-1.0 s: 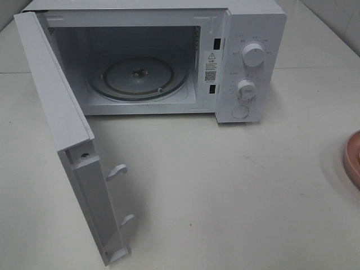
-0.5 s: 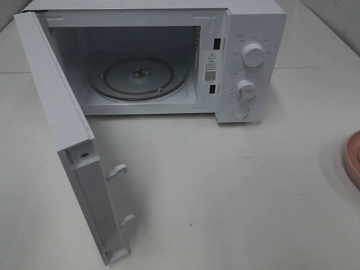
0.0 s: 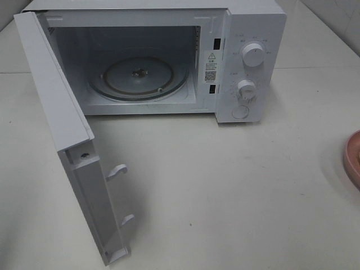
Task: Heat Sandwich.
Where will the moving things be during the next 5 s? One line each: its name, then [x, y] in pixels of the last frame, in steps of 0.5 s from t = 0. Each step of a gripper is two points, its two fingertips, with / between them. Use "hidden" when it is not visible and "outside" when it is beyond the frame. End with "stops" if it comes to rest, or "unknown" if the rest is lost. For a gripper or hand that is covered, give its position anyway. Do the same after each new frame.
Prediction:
white microwave door: [69, 129] [69, 129] [69, 129] [69, 129] [69, 129] [93, 111] [118, 93] [128, 77] [127, 71] [127, 69] [127, 68]
black robot gripper: outside outside outside outside [29, 100]/[35, 131] [63, 92]/[72, 121] [97, 84]/[109, 111] [129, 73]/[145, 96] [158, 61]/[177, 80] [182, 65]/[201, 84] [196, 65]/[215, 83]

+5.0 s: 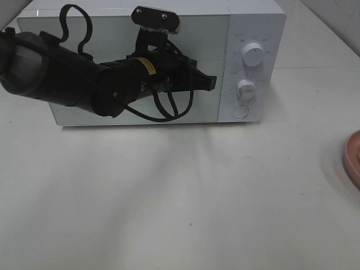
black robot gripper: [196, 65]/[215, 83] [197, 65]/[217, 83] [182, 61]/[202, 79] [187, 83]/[203, 100] [185, 119]/[184, 137] [129, 143]/[126, 158] [44, 110]/[40, 120] outside outside outside outside

